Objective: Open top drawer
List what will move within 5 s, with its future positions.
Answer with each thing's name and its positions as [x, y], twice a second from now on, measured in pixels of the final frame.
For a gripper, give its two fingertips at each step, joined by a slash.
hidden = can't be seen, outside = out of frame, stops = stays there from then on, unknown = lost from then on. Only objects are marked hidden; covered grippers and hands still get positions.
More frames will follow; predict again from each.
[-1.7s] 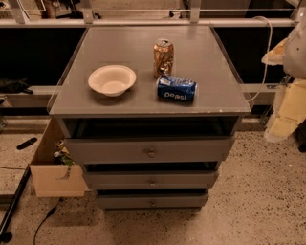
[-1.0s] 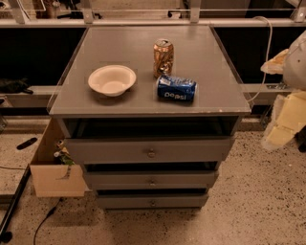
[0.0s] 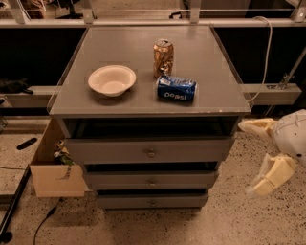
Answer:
robot gripper with yellow fingers: [239, 125]/[249, 193] [235, 121]/[237, 188] [234, 117]/[229, 182] [232, 115]/[226, 179] [227, 111]/[224, 174] [222, 107]/[220, 171] [224, 116]/[221, 180] [224, 123]/[220, 186] [217, 122]/[211, 181] [212, 124]/[206, 178] [206, 126]/[200, 178]

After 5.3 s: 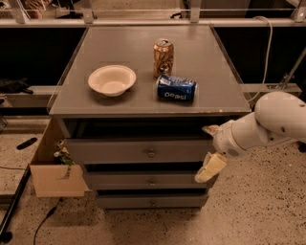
gray top drawer: [150, 136] [150, 136] [150, 136] [150, 136] [150, 136] [150, 136] [150, 137] [150, 138] [150, 139] [150, 142] [150, 143]
robot gripper with yellow fingers: [202, 128]/[197, 180] [194, 126]/[189, 176] [193, 127]/[186, 174] [190, 128]/[184, 168] [188, 131]/[184, 156] [187, 131]/[185, 147] [187, 133]/[186, 145] [188, 134]/[187, 146] [188, 139]/[187, 147] [190, 143]/[190, 151] [190, 144]/[190, 152]

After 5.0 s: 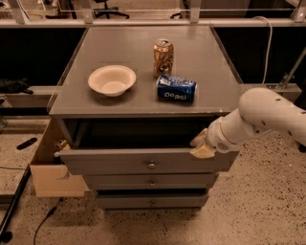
gray top drawer: [150, 143] [150, 143] [150, 143] [150, 143] [150, 143] [150, 147] [149, 151] [150, 153] stops
robot gripper with yellow fingers: [190, 144]/[190, 152] [190, 144]/[189, 152] [193, 139]/[188, 167] [196, 134]/[189, 178] [193, 140]/[186, 173] [193, 148]/[189, 172] [193, 156]/[192, 170] [197, 159]/[195, 174] [196, 159]/[195, 173] [197, 161]/[195, 182] [197, 163]/[195, 184]

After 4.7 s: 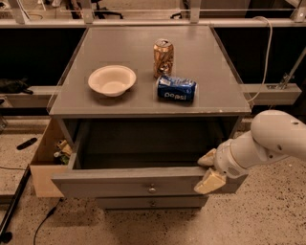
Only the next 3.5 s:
gray top drawer: [150, 155] [150, 155] [150, 156] [150, 159] [150, 161] [149, 165] stops
robot gripper with yellow fingers: [198, 162]/[195, 190] [197, 163]/[195, 182] [197, 166]/[194, 182] [197, 168]/[194, 186] [198, 173]/[195, 191] [199, 178]/[196, 197] [200, 181]/[197, 200] [200, 181]/[197, 200]

